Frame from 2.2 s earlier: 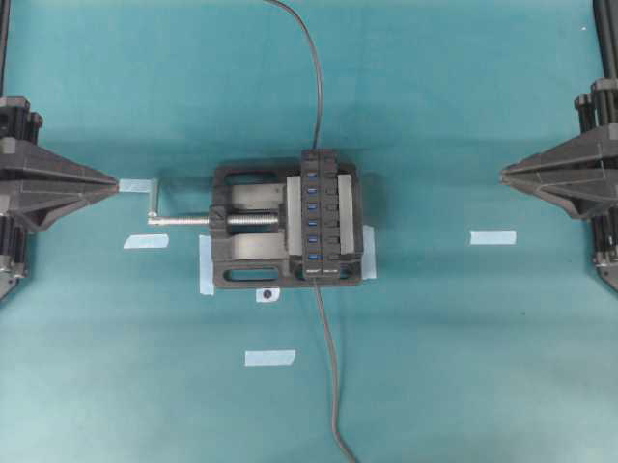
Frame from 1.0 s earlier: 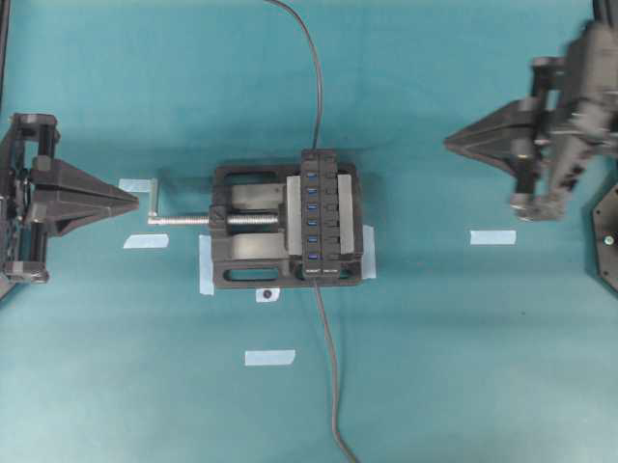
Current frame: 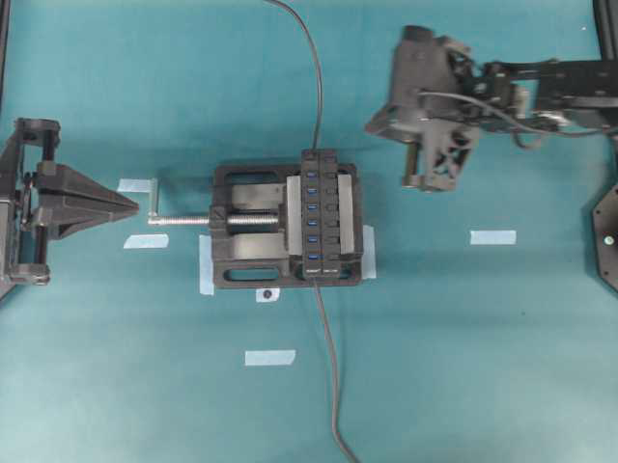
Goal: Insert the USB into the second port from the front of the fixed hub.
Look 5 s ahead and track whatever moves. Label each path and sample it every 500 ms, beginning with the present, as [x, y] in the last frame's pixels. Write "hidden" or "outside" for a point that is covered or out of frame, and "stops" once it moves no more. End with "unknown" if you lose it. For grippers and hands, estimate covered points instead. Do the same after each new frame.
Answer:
robot's right gripper: [386, 126] [357, 132] [345, 143] [345, 143] [343, 146] [335, 146] [322, 147] stops

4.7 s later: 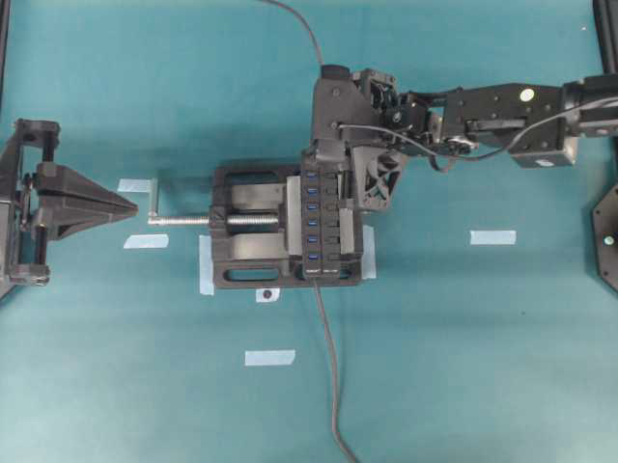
black USB plug with cable: [311, 155] [313, 161] [315, 168] [315, 186] [315, 203] [314, 216] [312, 227] [310, 237] [310, 233] stops
robot's right gripper: [324, 153] [327, 157] [327, 164] [328, 182] [327, 201] [325, 214] [324, 223] [323, 233] [321, 228] stops

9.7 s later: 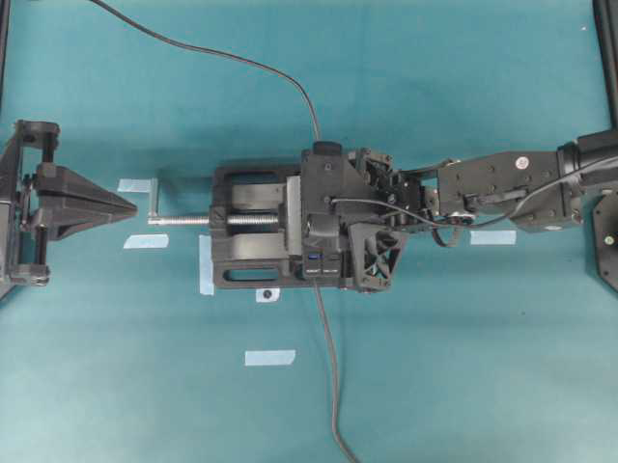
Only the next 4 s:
robot's right gripper: [327, 234] [327, 233] [327, 232] [332, 227] [351, 223] stops

